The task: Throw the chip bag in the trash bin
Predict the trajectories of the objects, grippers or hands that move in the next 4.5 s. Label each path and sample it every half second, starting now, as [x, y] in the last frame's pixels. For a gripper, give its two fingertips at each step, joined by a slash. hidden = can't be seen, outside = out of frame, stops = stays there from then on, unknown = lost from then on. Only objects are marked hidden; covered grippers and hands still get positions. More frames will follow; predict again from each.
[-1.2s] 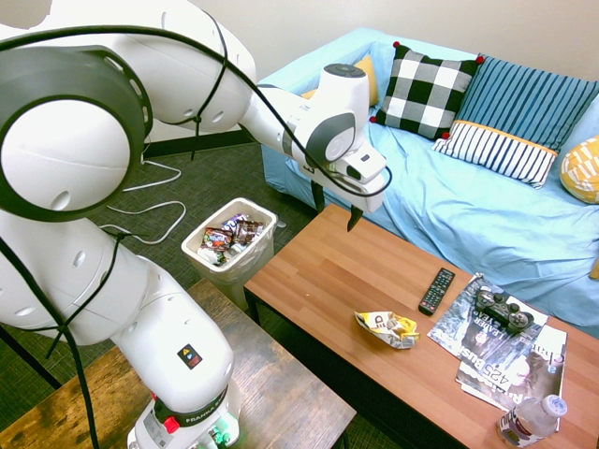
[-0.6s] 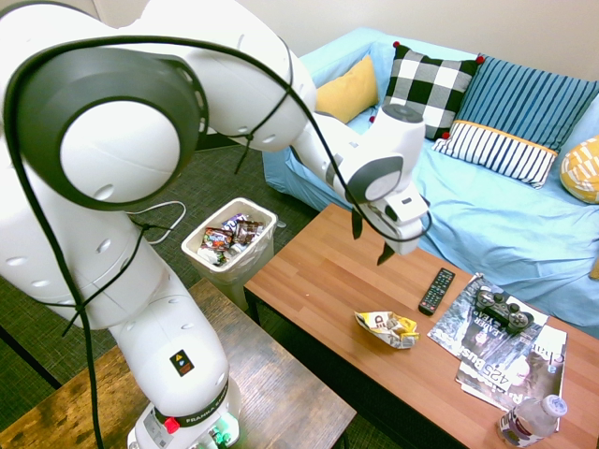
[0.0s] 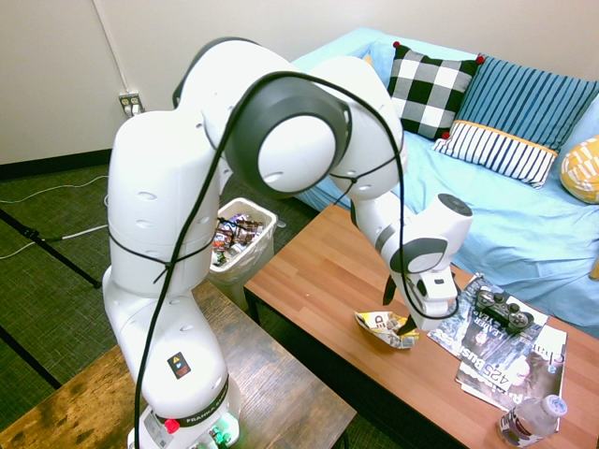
yellow and white chip bag: [388, 329] [389, 330] [390, 328] [389, 317] [381, 293] [345, 240] [287, 188] [249, 184] [238, 209] [243, 232]
gripper: [401, 330]/[388, 302] [398, 347]/[388, 321] [399, 345]/[389, 319] [398, 339]/[391, 322] [395, 319]/[392, 313] [354, 236]/[354, 236] [287, 176]/[287, 176] [242, 177]/[242, 177] [232, 200]/[232, 200] [239, 199]/[234, 197]

